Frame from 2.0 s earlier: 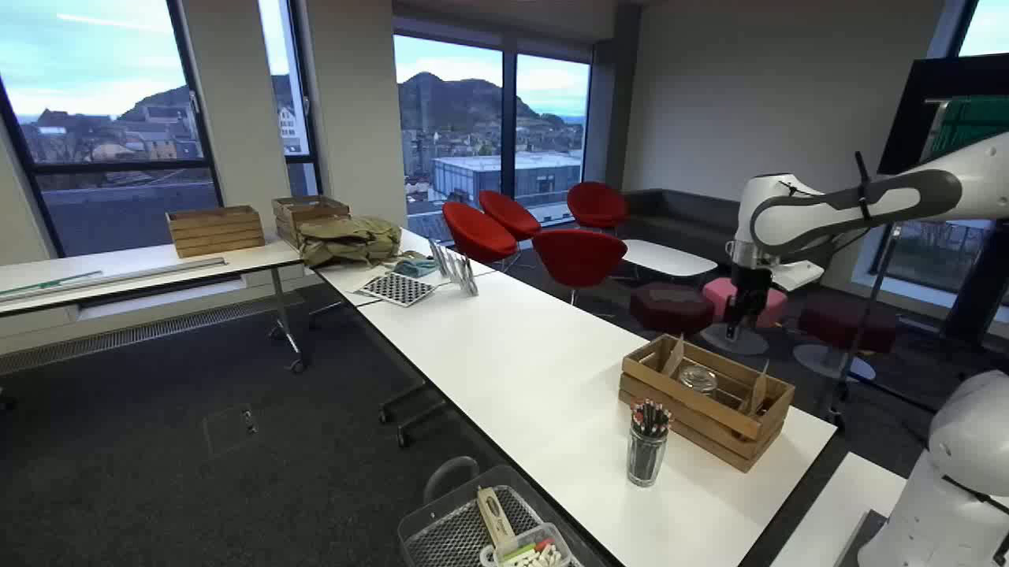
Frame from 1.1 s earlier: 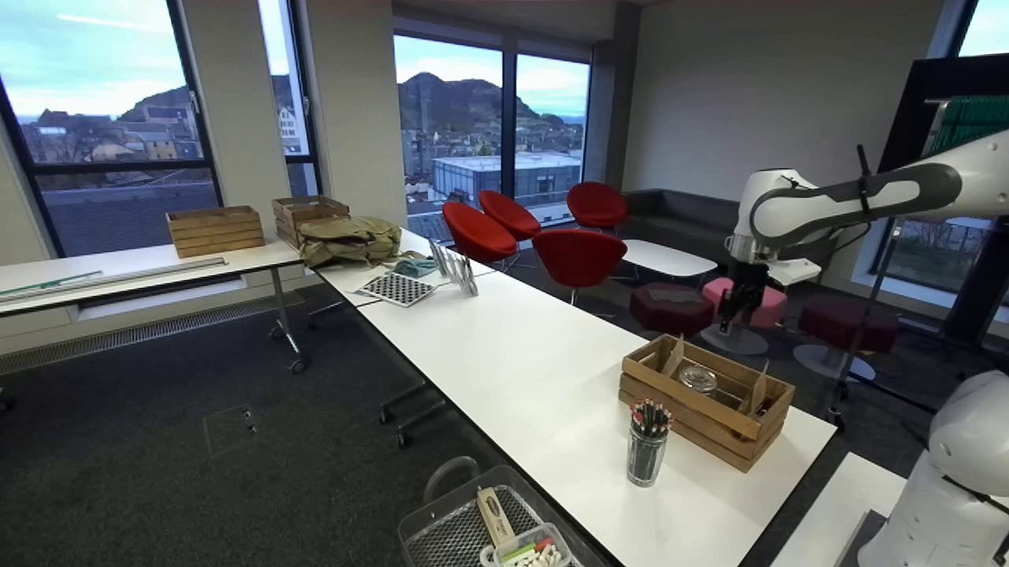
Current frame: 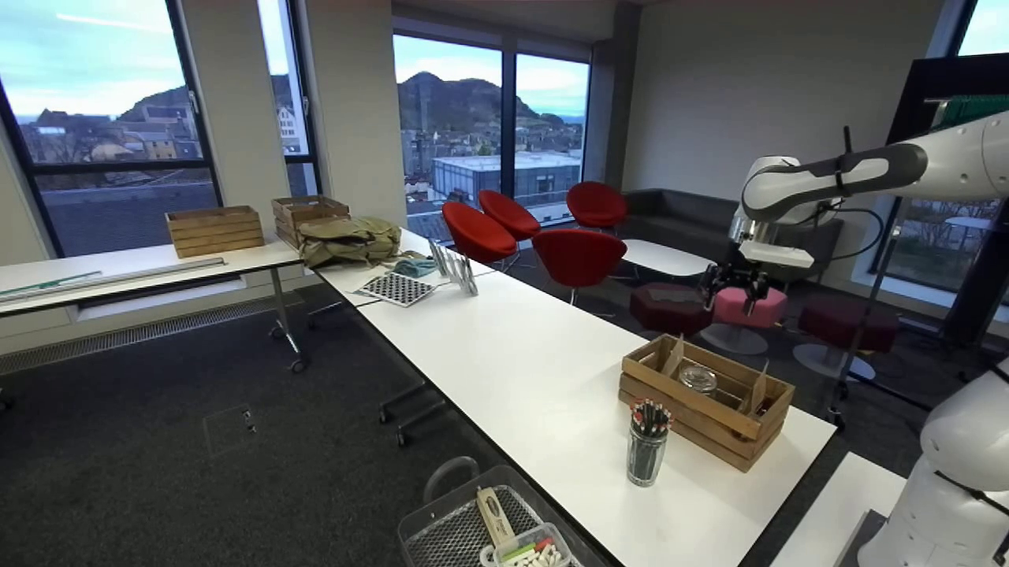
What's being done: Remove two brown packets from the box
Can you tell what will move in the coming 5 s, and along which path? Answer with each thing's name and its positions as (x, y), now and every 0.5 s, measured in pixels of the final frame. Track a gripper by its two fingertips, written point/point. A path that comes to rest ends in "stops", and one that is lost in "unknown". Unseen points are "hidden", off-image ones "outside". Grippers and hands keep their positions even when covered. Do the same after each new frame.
brown paper packet: (752, 409) (752, 409) (752, 409) (752, 409) (752, 409) (751, 408) (746, 406) (741, 405) (742, 394) (763, 365) (773, 346)
gripper: (743, 315)/(708, 310) (745, 318)/(709, 313) (763, 339)/(725, 331) (765, 359)/(725, 351) (775, 371)/(734, 365) (775, 371)/(742, 365) (756, 361)/(747, 359) (749, 357)/(749, 357) (753, 352)/(753, 352) (782, 317)/(782, 317) (785, 295)/(785, 295)

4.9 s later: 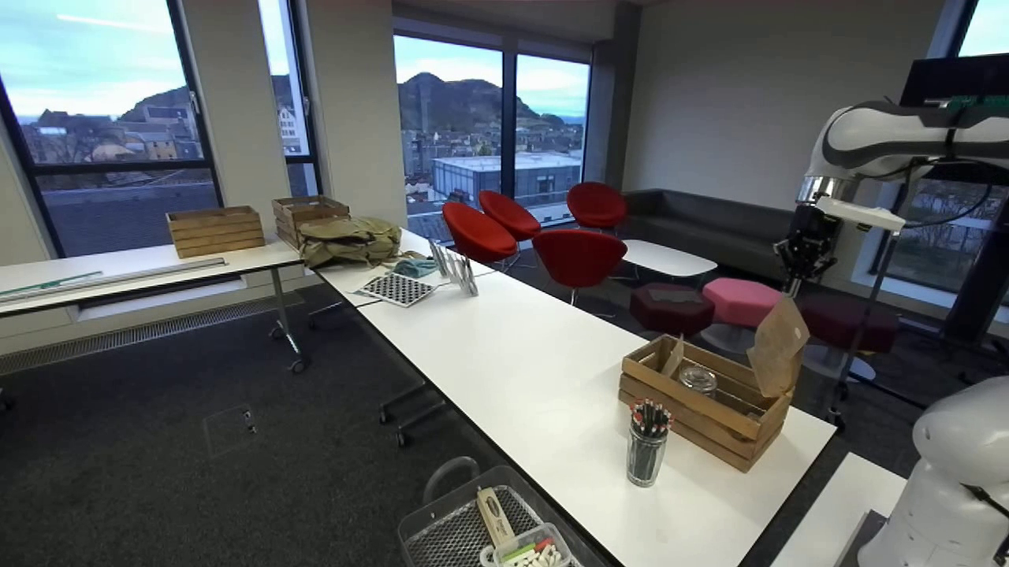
brown paper packet: (777, 345) (747, 362) (728, 393) (712, 407) (702, 411) (692, 415) stops
gripper: (787, 296)/(787, 296) (757, 308)/(757, 308) (730, 342)/(729, 342) (711, 358)/(711, 358) (697, 365)/(695, 365) (702, 352)/(679, 354) (706, 321)/(670, 314) (685, 323)/(653, 312) (686, 334)/(656, 324) (716, 323)/(683, 318) (708, 324)/(674, 320)

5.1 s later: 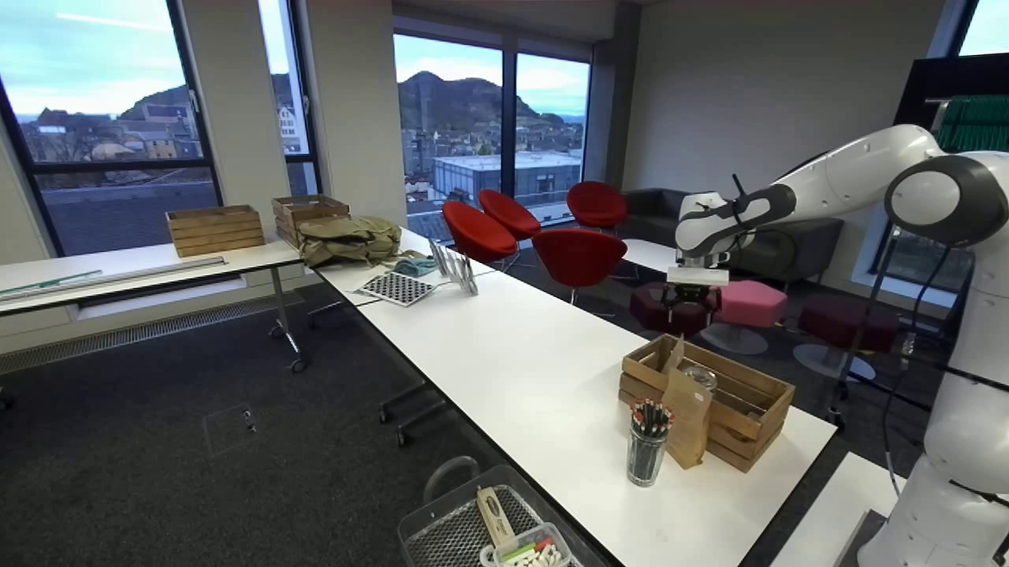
brown paper packet: (668, 373) (668, 373) (668, 373) (668, 373) (668, 373) (668, 373) (669, 373) (670, 367) (679, 342) (672, 323) (658, 316)
gripper: (706, 325)/(672, 321) (701, 334)/(667, 331) (699, 341)/(664, 339) (698, 342)/(664, 340) (697, 344)/(665, 341) (687, 347)/(674, 346) (681, 346)/(681, 346) (682, 339)/(682, 339) (692, 307)/(692, 307) (678, 286)/(678, 286) (665, 280)/(665, 280)

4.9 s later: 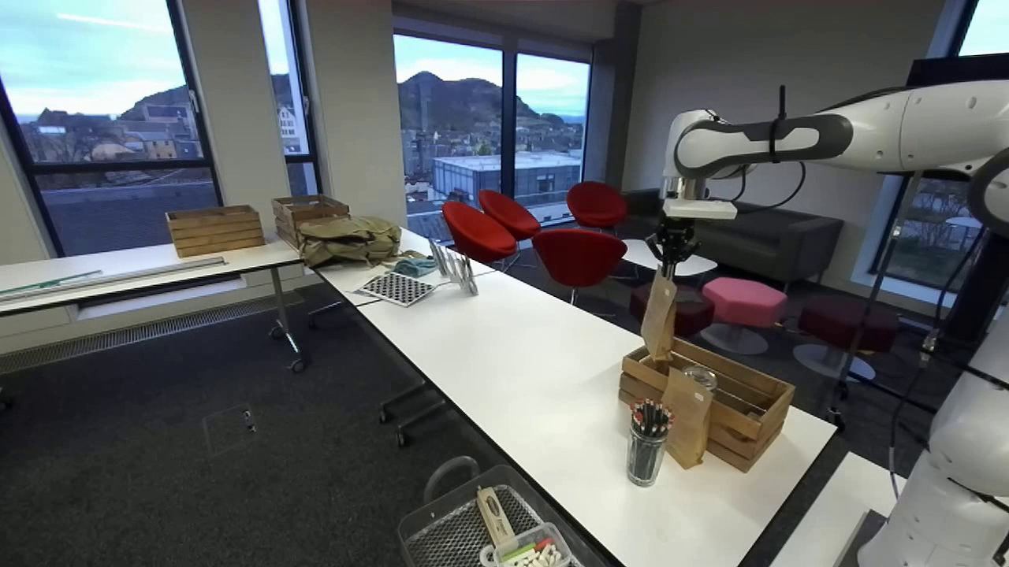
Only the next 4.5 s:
brown paper packet: (659, 315) (648, 323) (639, 337) (632, 354) (627, 372) (626, 382) (635, 391) stops
gripper: (666, 279)/(666, 279) (656, 289)/(656, 289) (648, 303)/(648, 303) (641, 315)/(641, 315) (632, 336)/(632, 336) (630, 350)/(630, 350) (633, 349)/(629, 351) (641, 336)/(620, 347) (657, 296)/(626, 303) (681, 278)/(652, 280)

